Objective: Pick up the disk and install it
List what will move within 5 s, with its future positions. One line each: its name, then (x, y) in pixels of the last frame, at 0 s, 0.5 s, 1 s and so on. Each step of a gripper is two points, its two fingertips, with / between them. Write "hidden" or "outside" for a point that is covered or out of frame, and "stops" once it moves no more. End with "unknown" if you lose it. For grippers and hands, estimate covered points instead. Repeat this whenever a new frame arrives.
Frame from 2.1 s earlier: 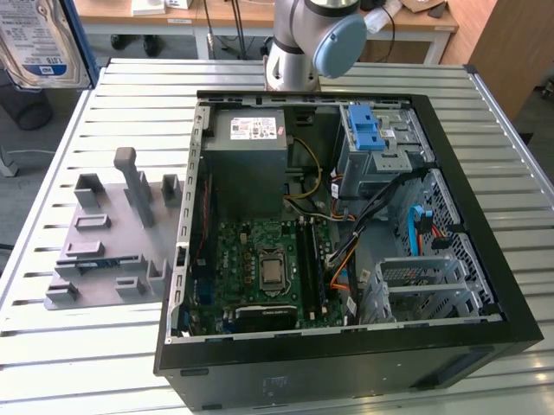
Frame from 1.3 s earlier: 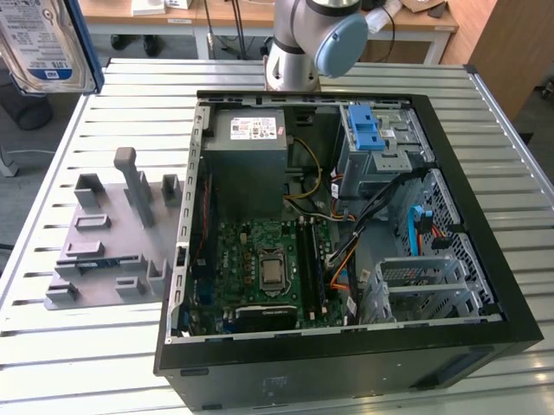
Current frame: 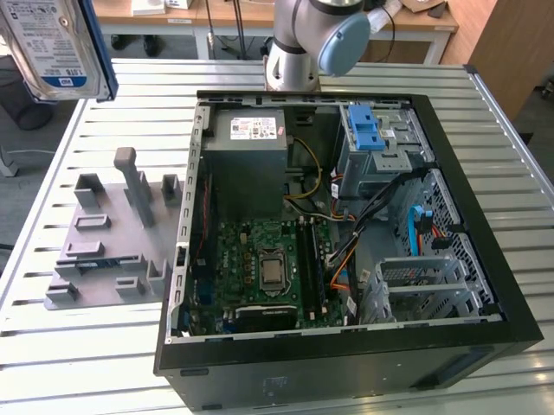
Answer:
hard disk in blue caddy: (58, 29) (63, 31) (71, 34) (78, 36) (85, 38) (92, 40) (99, 42) (106, 44) (113, 46) (119, 48) (126, 50)
black robot gripper: outside outside outside outside (23, 3)/(31, 0) (31, 5)/(39, 1) (39, 8)/(47, 3) (48, 11)/(55, 4) (56, 13)/(63, 7) (64, 16)/(71, 9) (73, 18)/(80, 11)

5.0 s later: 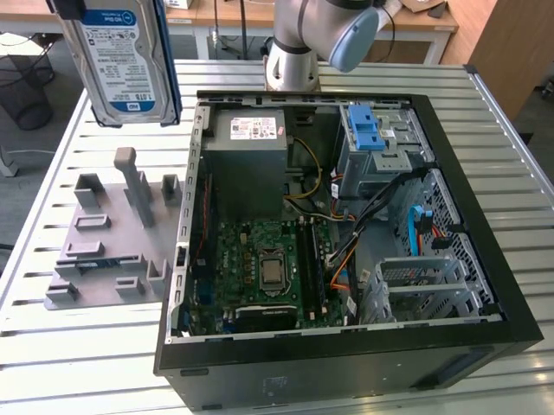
hard disk in blue caddy: (126, 50) (134, 52) (141, 55) (149, 57) (156, 59) (164, 61) (171, 63) (179, 65) (187, 67) (195, 69) (203, 71)
black robot gripper: (73, 18)/(80, 11) (81, 21)/(88, 14) (90, 24)/(97, 17) (99, 26)/(105, 19) (107, 29)/(114, 21) (116, 31)/(122, 23) (125, 33)/(131, 26) (134, 36)/(139, 28) (143, 38)/(148, 31) (151, 41)/(157, 33) (160, 43)/(165, 35)

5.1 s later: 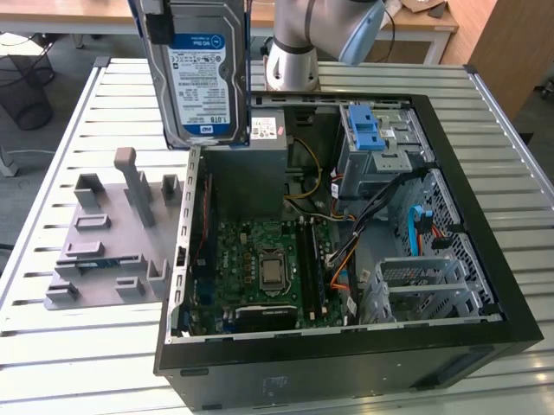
hard disk in blue caddy: (204, 72) (212, 74) (220, 76) (228, 78) (236, 80) (244, 82) (252, 85) (259, 86) (267, 88) (274, 90) (277, 91)
black robot gripper: (162, 43)/(167, 35) (171, 46)/(176, 38) (181, 48)/(185, 40) (190, 51)/(194, 42) (200, 54)/(203, 45) (209, 56)/(212, 48) (218, 59)/(221, 50) (226, 62)/(228, 52) (234, 64)/(236, 54) (242, 66)/(244, 56) (245, 66)/(247, 57)

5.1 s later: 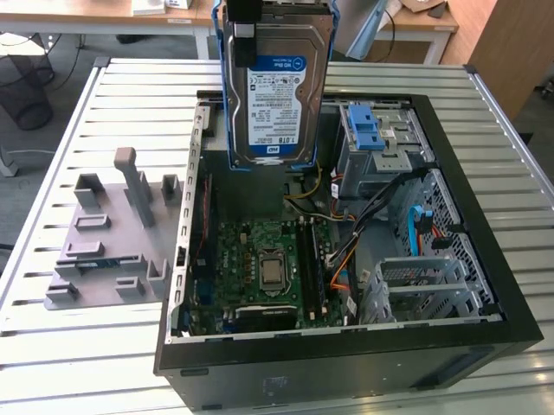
hard disk in blue caddy: (277, 91) (277, 93) (277, 95) (278, 97) (278, 99) (278, 102) (278, 104) (278, 105) (278, 109) (279, 113) (279, 117)
black robot gripper: (246, 67)/(248, 57) (246, 69)/(248, 59) (246, 71)/(248, 62) (246, 74)/(248, 64) (246, 76)/(248, 67) (246, 79)/(248, 69) (246, 81)/(248, 72) (246, 83)/(248, 73) (246, 86)/(248, 77) (246, 91)/(248, 81) (246, 95)/(248, 85)

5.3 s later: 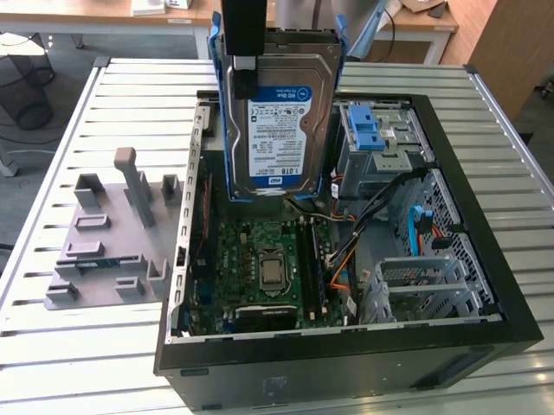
hard disk in blue caddy: (280, 119) (289, 123) (298, 127) (308, 131) (312, 134) (313, 138) (313, 139) (313, 139) (313, 139) (319, 139) (325, 139)
black robot gripper: (246, 98)/(248, 87) (257, 102)/(258, 92) (268, 107)/(268, 96) (279, 111)/(279, 100) (284, 115)/(284, 104) (284, 119)/(284, 108) (285, 120)/(285, 109) (285, 120)/(285, 109) (285, 120)/(285, 109) (291, 120)/(291, 109) (297, 120)/(297, 109)

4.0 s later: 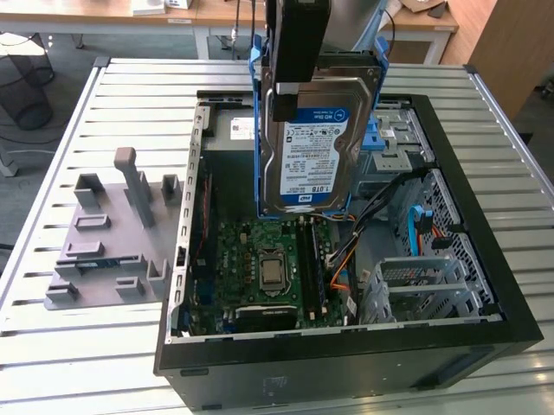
hard disk in blue caddy: (313, 139) (319, 139) (325, 139) (330, 138) (336, 142) (342, 147) (348, 151) (355, 156) (362, 160) (370, 164) (378, 168)
black robot gripper: (285, 120)/(285, 109) (291, 120)/(291, 109) (297, 120)/(297, 109) (303, 120)/(303, 109) (309, 124)/(308, 113) (315, 130)/(314, 118) (323, 135)/(321, 123) (330, 139)/(328, 127) (338, 144)/(336, 132) (346, 149)/(343, 137) (355, 153)/(352, 141)

